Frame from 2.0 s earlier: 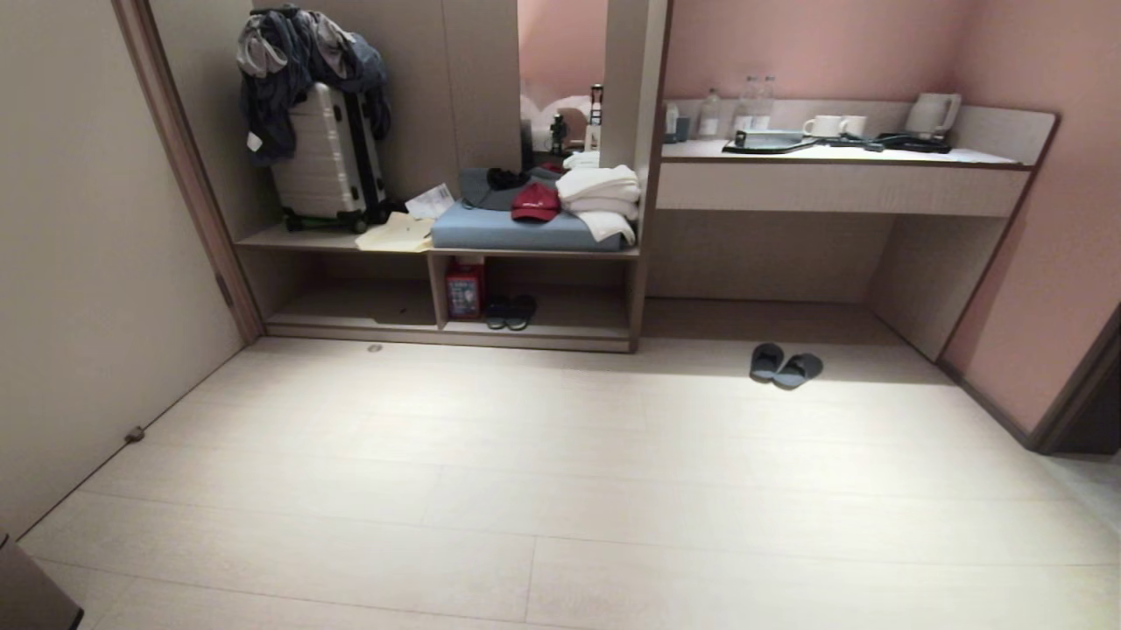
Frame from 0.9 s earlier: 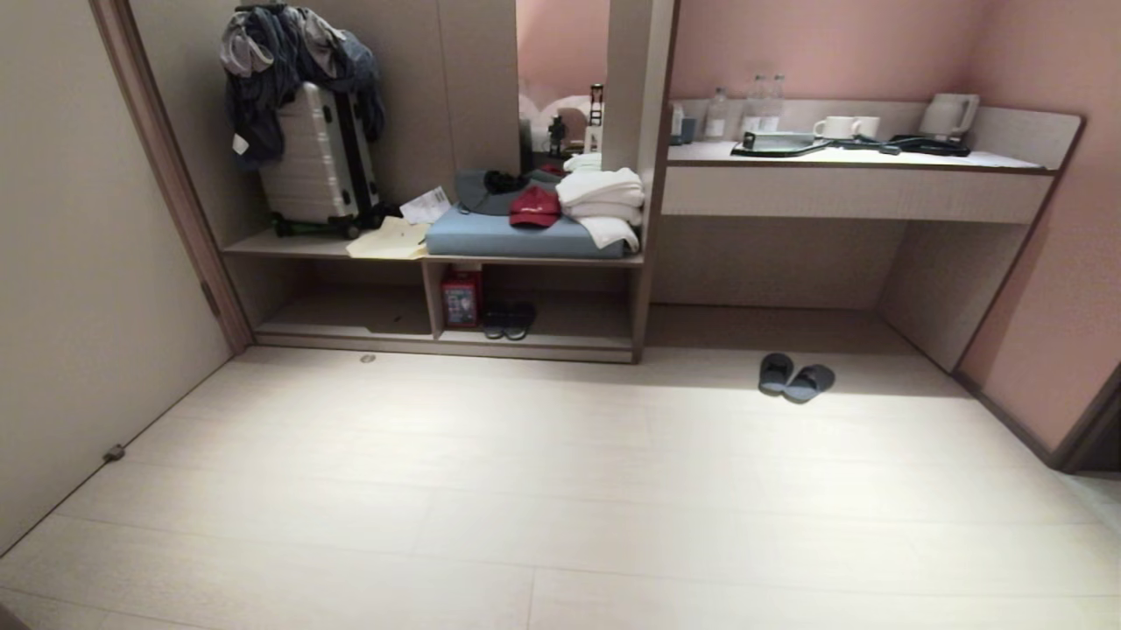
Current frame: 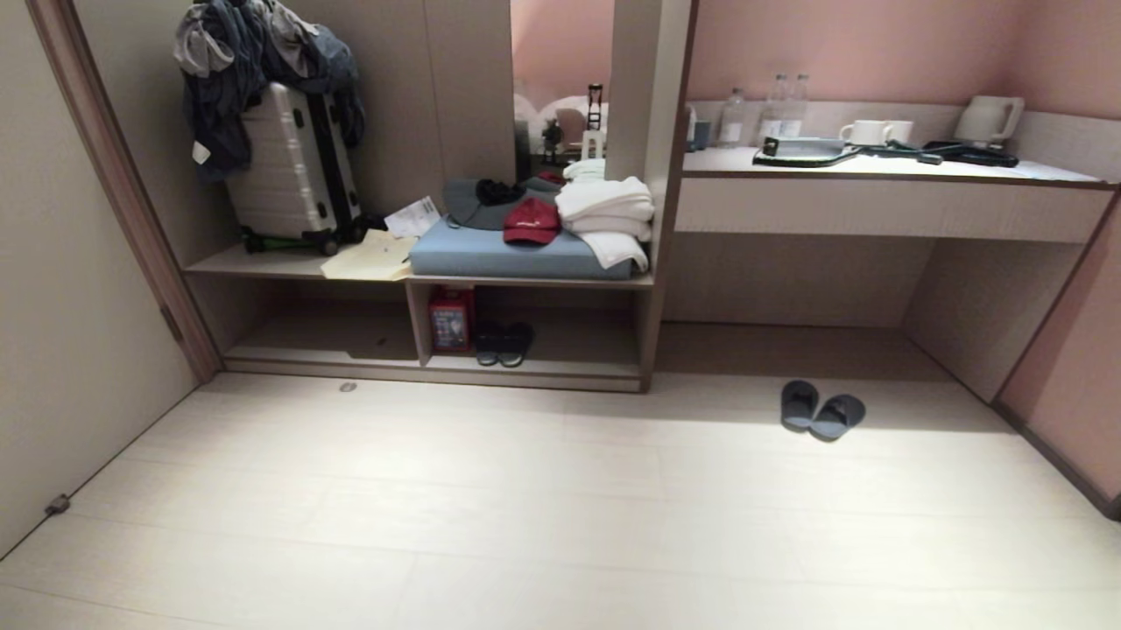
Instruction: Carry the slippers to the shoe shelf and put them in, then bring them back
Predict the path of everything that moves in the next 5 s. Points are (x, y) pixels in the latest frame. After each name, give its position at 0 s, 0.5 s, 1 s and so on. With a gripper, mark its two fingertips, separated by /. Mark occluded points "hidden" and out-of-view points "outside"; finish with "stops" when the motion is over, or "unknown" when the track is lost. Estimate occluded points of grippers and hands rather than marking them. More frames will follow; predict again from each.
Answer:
dark grey slipper: (799, 404) (814, 424) (832, 447) (851, 472) (875, 503) (899, 536) (843, 514) (750, 476) (634, 448) (528, 447) (483, 447)
dark grey slipper: (837, 416) (855, 438) (877, 463) (900, 489) (926, 522) (954, 558) (894, 531) (794, 485) (670, 447) (563, 439) (518, 437)

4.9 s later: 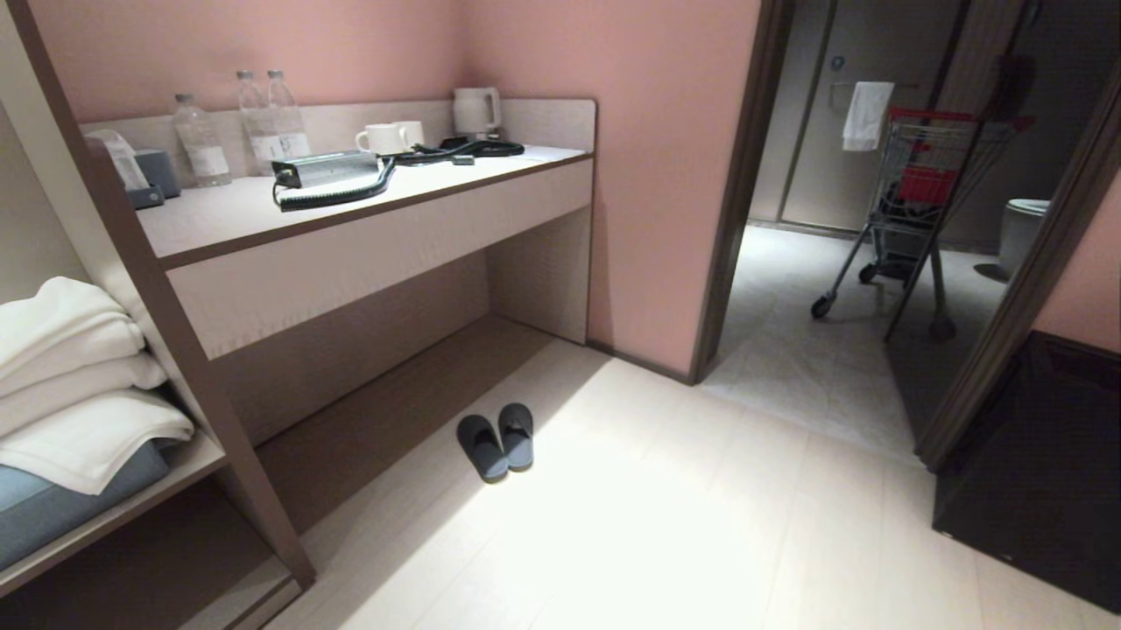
dark grey slipper: (482, 448) (487, 446) (487, 446) (453, 458) (423, 471) (412, 502) (400, 535) (390, 559) (380, 583) (380, 558) (377, 532)
dark grey slipper: (517, 437) (522, 436) (522, 436) (489, 444) (460, 455) (454, 483) (446, 514) (438, 535) (431, 556) (431, 530) (427, 504)

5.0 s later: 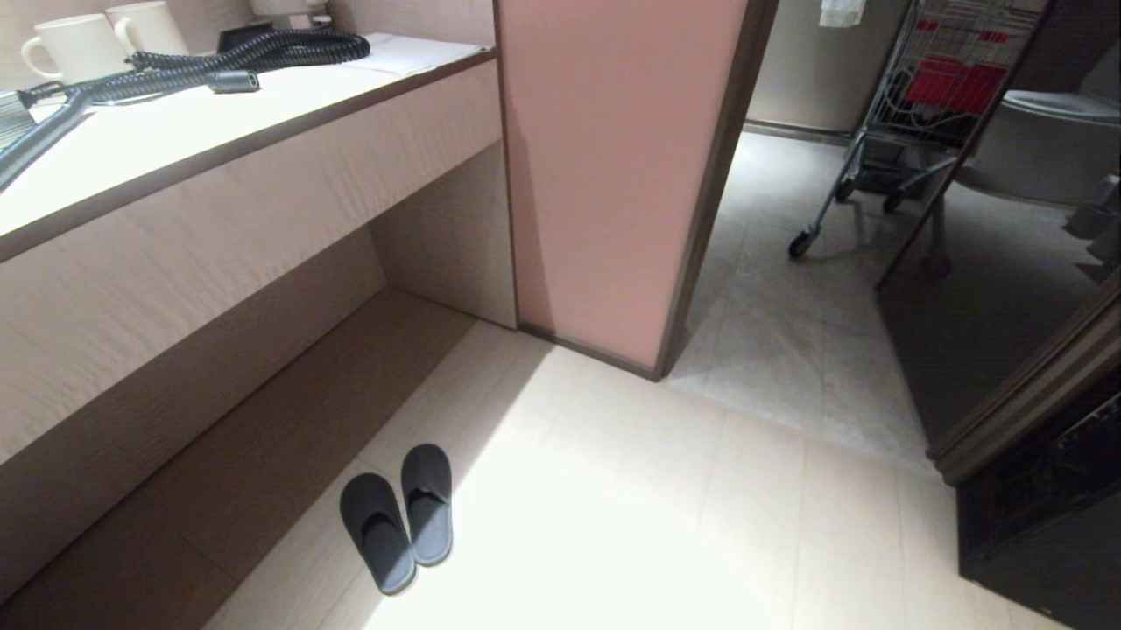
dark grey slipper: (377, 532) (372, 507) (367, 482) (360, 458) (350, 435) (336, 412) (323, 390) (307, 367) (285, 344) (255, 321) (233, 307)
dark grey slipper: (427, 504) (424, 478) (420, 451) (415, 426) (407, 401) (395, 376) (384, 351) (371, 325) (353, 299) (328, 270) (309, 250)

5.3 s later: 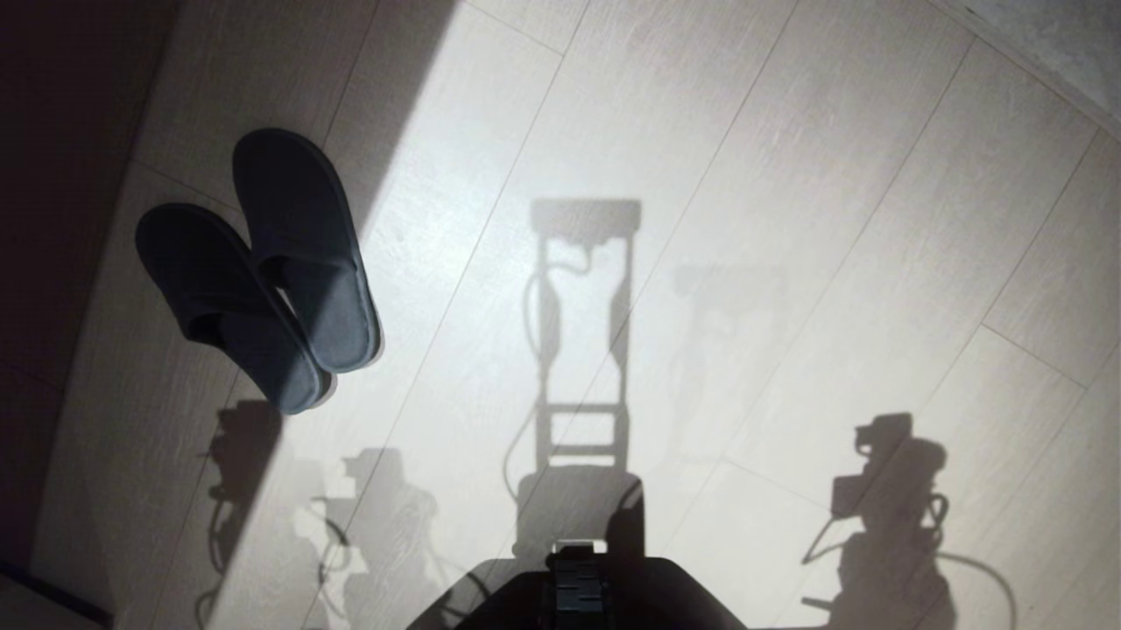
robot's left gripper: outside (29, 512)/(35, 513) (229, 400)/(233, 400) (231, 414)/(271, 417) (219, 439)/(291, 437) (218, 429)/(302, 423) (216, 404)/(305, 404) (213, 404)/(301, 410) (218, 369)/(310, 374) (176, 307)/(278, 320) (205, 308)/(302, 336)

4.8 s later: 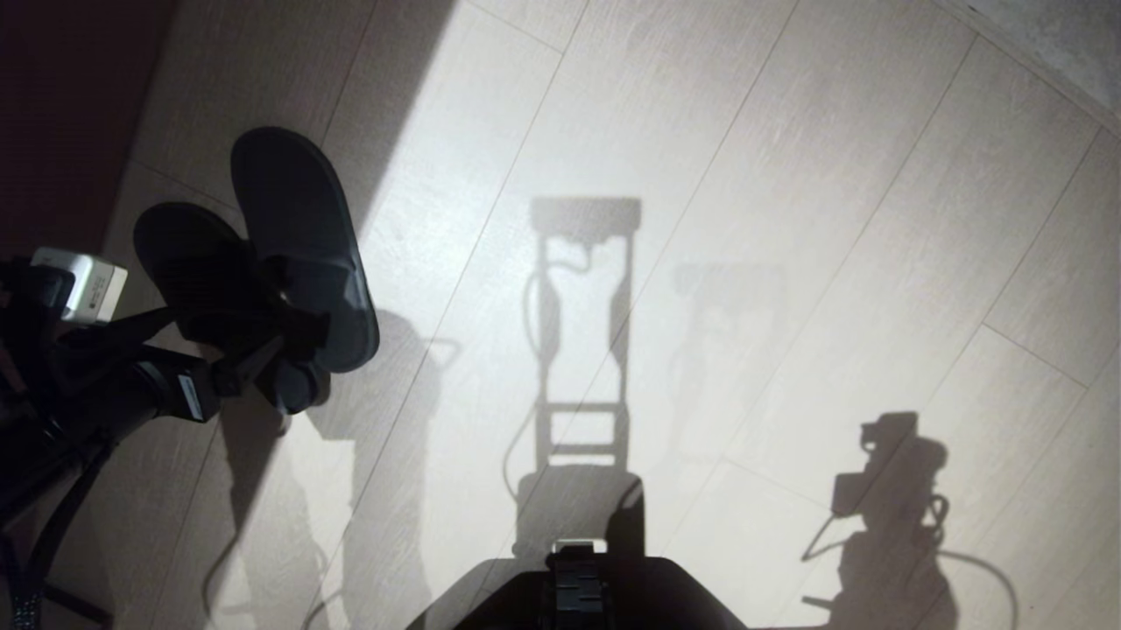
dark grey slipper: (229, 304) (229, 304) (229, 304) (229, 304) (227, 297) (223, 283) (218, 267) (211, 251) (199, 240) (202, 241) (187, 208)
dark grey slipper: (306, 247) (306, 247) (306, 247) (306, 247) (305, 245) (300, 232) (291, 214) (284, 199) stops
robot's left gripper: (171, 302)/(276, 324) (230, 328)/(321, 366) (204, 353)/(301, 366) (221, 329)/(314, 328) (240, 283)/(329, 276) (239, 244)/(329, 236) (220, 220)/(314, 212) (192, 200)/(291, 188) (162, 188)/(267, 178) (201, 183)/(255, 178) (226, 167)/(231, 167)

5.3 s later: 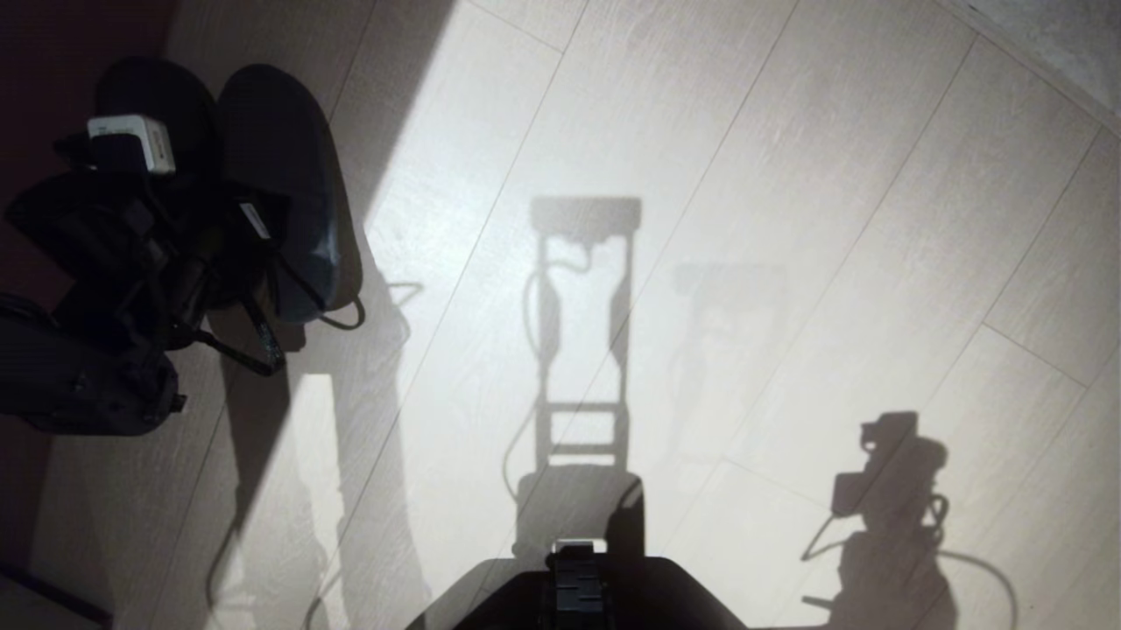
dark grey slipper: (177, 185) (131, 182) (53, 188) (11, 107) (5, 53) (12, 39) (30, 100) (21, 141) (27, 243) (45, 385) (64, 527)
dark grey slipper: (286, 191) (215, 210) (120, 216) (55, 170) (37, 140) (38, 144) (72, 226) (60, 314) (80, 402) (127, 494) (174, 586)
robot's left gripper: (220, 157)/(225, 157) (171, 151)/(176, 151) (95, 151)/(101, 151) outside outside outside outside outside outside outside outside

